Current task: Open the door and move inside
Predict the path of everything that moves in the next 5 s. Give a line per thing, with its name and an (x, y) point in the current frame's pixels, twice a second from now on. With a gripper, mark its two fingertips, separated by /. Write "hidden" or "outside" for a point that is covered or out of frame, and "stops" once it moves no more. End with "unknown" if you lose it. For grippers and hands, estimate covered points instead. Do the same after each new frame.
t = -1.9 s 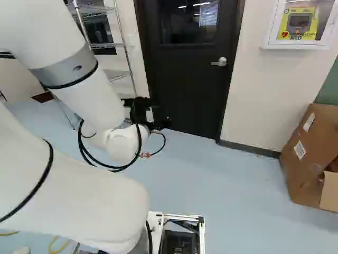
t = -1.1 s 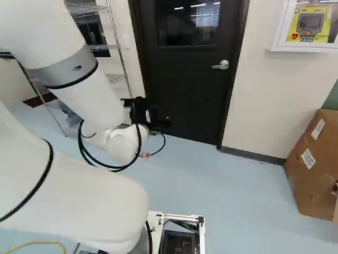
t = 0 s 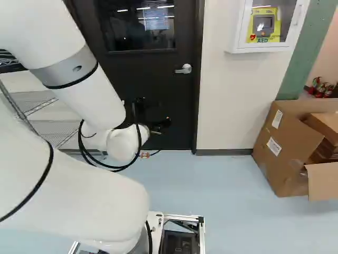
black door with window and silver handle: (143, 72) (123, 76) (116, 78) (109, 79) (105, 80) stops
black robot gripper: (163, 119)/(170, 121) (163, 119)/(170, 121) (163, 119)/(170, 121) (163, 119)/(170, 121) (163, 115)/(170, 117) (162, 107)/(169, 109) (161, 98)/(168, 100) (159, 89)/(166, 91) (157, 79)/(164, 81) (155, 69)/(161, 71) (155, 70)/(161, 72)

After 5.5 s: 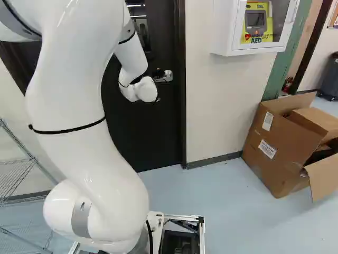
black robot gripper: (155, 71)/(161, 73) (155, 76)/(161, 78) (155, 81)/(161, 83) (156, 87)/(162, 89) (158, 92)/(163, 94) (158, 94)/(164, 96) (159, 95)/(164, 97) (161, 93)/(166, 95) (162, 91)/(167, 93) (162, 88)/(167, 91) (161, 87)/(165, 89)

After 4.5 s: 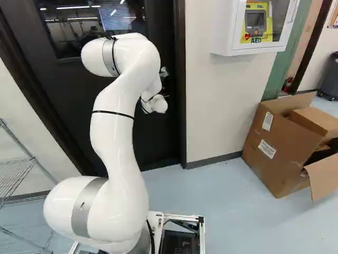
black robot gripper: (162, 88)/(167, 91) (161, 87)/(165, 89) (159, 87)/(164, 89) (158, 88)/(163, 90) (157, 89)/(162, 91) (157, 91)/(162, 93) (157, 93)/(162, 95) (158, 96)/(164, 98) (160, 99)/(166, 102) (162, 104)/(168, 106) (164, 110)/(171, 112)

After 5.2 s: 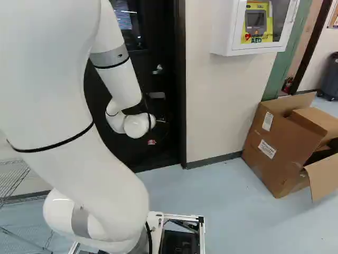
black door with window and silver handle: (99, 76) (99, 76) (99, 77) (98, 78) (98, 81) (103, 85) (103, 89) (103, 93) stops
black robot gripper: (165, 112)/(172, 114) (166, 118)/(172, 120) (166, 120)/(173, 122) (166, 120)/(173, 122) (166, 120)/(173, 122) (166, 120)/(173, 122) (166, 120)/(173, 122) (166, 120)/(173, 122) (166, 120)/(173, 122) (165, 118)/(172, 120) (165, 115)/(171, 118)

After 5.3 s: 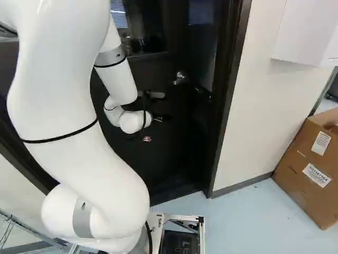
black door with window and silver handle: (101, 93) (98, 92) (95, 92) (92, 91) (88, 91) (84, 90) (80, 90) (76, 90) (72, 90) (68, 90) (65, 91)
black robot gripper: (165, 114)/(171, 116) (161, 112)/(167, 114) (157, 110)/(162, 112) (153, 107)/(158, 110) (148, 106)/(153, 108) (143, 104)/(148, 107) (139, 102)/(144, 105) (134, 102)/(138, 104) (128, 102)/(133, 105) (121, 103)/(126, 105) (114, 104)/(119, 107)

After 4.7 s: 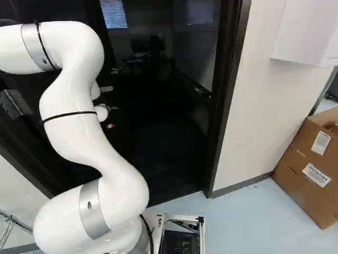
black door with window and silver handle: (67, 91) (63, 91) (58, 92) (56, 93) (54, 93) stops
black robot gripper: (119, 103)/(124, 106) (111, 105)/(116, 107) (106, 106)/(110, 108) (104, 106)/(109, 109) (103, 107)/(108, 109) (104, 107)/(108, 110) (107, 107)/(112, 110) (115, 108)/(120, 111) (120, 108)/(126, 111) (131, 108)/(137, 111) (142, 108)/(147, 112)

